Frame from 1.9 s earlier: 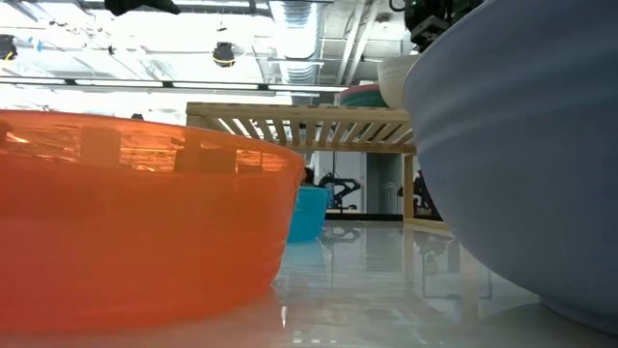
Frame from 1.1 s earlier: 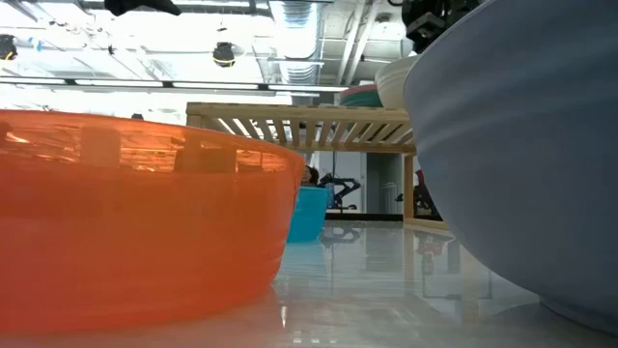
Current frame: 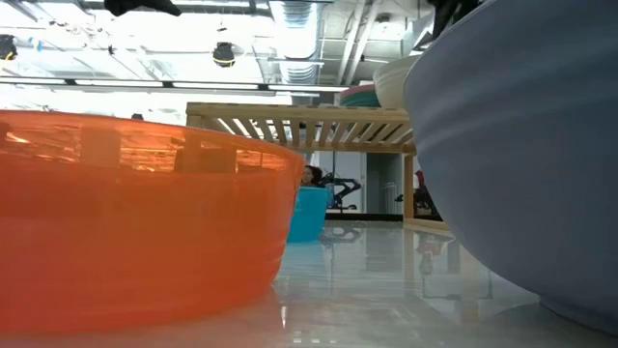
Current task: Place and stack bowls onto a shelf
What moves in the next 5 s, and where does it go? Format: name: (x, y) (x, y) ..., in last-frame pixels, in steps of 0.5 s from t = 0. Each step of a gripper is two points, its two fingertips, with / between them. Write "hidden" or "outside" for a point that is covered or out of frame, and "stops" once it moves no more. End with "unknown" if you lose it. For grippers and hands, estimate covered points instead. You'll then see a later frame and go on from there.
grey-blue ribbed bowl: (541, 150) (541, 150) (541, 150) (541, 150) (546, 147) (562, 119) (541, 48) (483, 24) (435, 6) (428, 17) (421, 28)
robot's right gripper: (432, 43)/(442, 51) outside outside/(578, 18) (545, 33)/(557, 79) outside outside outside (476, 4)/(477, 5) (457, 30)/(458, 31) (446, 49)/(447, 49) (445, 56)/(446, 56)

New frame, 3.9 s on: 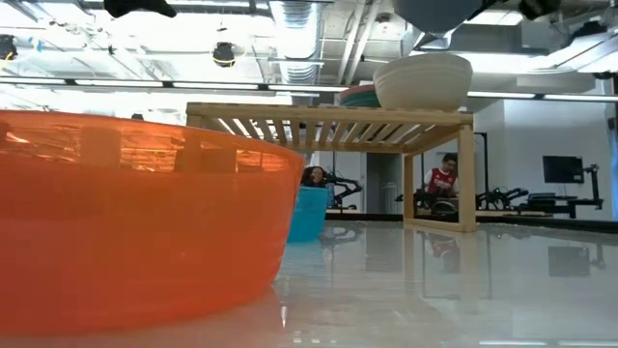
grey-blue ribbed bowl: (436, 4) (429, 15) (422, 26) (417, 39) (420, 61) (423, 78) (423, 78) (423, 77) stops
robot's left gripper: (175, 15)/outside (175, 16)/outside (175, 17)/outside (175, 17)/outside (176, 18)/outside (176, 18)/outside (176, 17)/outside (176, 19)/outside (176, 20)/outside (142, 85)/(143, 68) (141, 173)/(140, 159)
robot's right gripper: (460, 24)/(461, 25) (447, 47)/(448, 47) (444, 56)/(445, 56) (448, 64)/(450, 65) (451, 68)/(454, 70) (448, 64)/(459, 72) (441, 35)/(453, 45) (411, 60)/(411, 60) (415, 72)/(416, 73) outside/(428, 1) outside/(438, 10)

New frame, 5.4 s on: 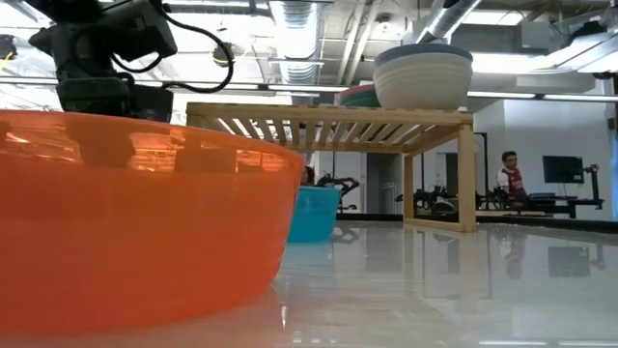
translucent green bowl: hidden hidden hidden hidden hidden hidden (142, 46) (189, 44) (222, 33) (228, 20) (227, 21)
robot's left gripper: (124, 202)/(122, 192) (124, 183)/(133, 164) (112, 214)/(116, 204) (134, 183)/(146, 160) (122, 222)/(131, 208) (127, 200)/(127, 199) (141, 78)/(141, 78) (170, 72)/(170, 72) (210, 46)/(210, 46) (215, 32)/(215, 32) (213, 30)/(213, 30)
robot's right gripper: outside/(441, 14) outside/(446, 14) outside/(448, 13) outside/(448, 13) outside/(448, 12) outside/(432, 8) outside outside outside outside outside

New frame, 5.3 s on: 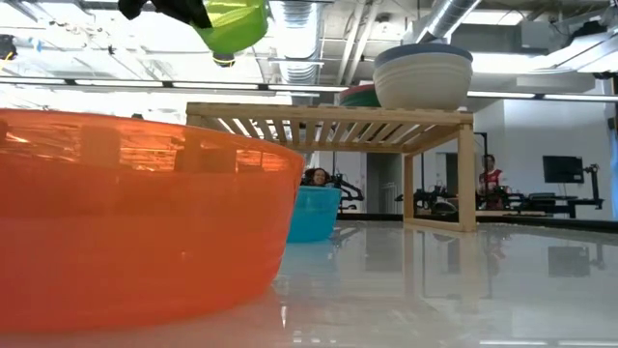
translucent green bowl: (230, 23) (237, 19) (247, 26) (252, 41) (257, 55) (262, 70) (256, 81) (250, 92) (245, 102) stops
robot's left gripper: (211, 30)/(211, 30) (217, 25)/(217, 25) (225, 26)/(225, 26) (223, 14)/(236, 4) outside outside outside outside outside (212, 53)/(212, 53) (232, 97)/(232, 97)
robot's right gripper: outside (262, 1)/(280, 9) (271, 18)/(271, 19) (266, 19)/(267, 20) (286, 38)/(287, 38) (281, 84)/(281, 85) (259, 105)/(260, 106) (265, 109)/(268, 111) (267, 75)/(277, 83) outside outside

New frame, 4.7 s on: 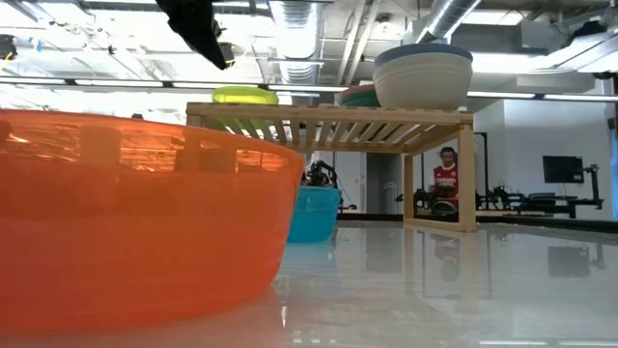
translucent green bowl: (245, 102) (248, 105) (250, 110) (250, 110) (247, 108) (245, 106) (250, 109) (254, 111) (257, 113) stops
translucent blue bowl: (294, 215) (294, 215) (294, 215) (294, 215) (294, 215) (294, 215) (294, 215) (294, 215) (294, 215) (290, 212) (278, 173)
robot's left gripper: (223, 69)/(223, 69) (237, 104)/(237, 104) (242, 91)/(242, 91) (225, 35)/(214, 16) (211, 125)/(199, 98) (195, 123)/(173, 110) (222, 130)/(212, 128) (233, 100)/(217, 87) (259, 119)/(220, 122) (262, 205)/(225, 217) (246, 203)/(246, 203)

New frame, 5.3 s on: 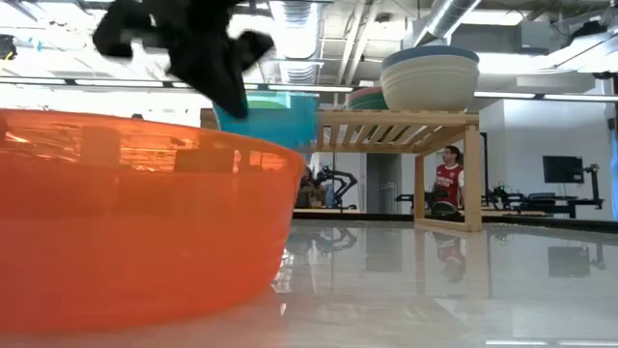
translucent blue bowl: (267, 122) (238, 21) (233, 9) (239, 15) (254, 13) (266, 14) (273, 14) (273, 8) (279, 17) (271, 45) (262, 73)
robot's left gripper: (244, 122)/(244, 122) (236, 14)/(236, 14) (234, 13)/(234, 13) (234, 27)/(234, 27) (250, 24)/(250, 24) (257, 24)/(257, 25) (260, 22)/(260, 23) outside/(257, 3) outside outside outside
robot's right gripper: outside outside outside outside outside/(292, 4) (288, 9)/(296, 16) (295, 17)/(295, 18) (291, 18)/(291, 18) (298, 32)/(298, 33) (285, 78)/(285, 79) (281, 88)/(281, 89)

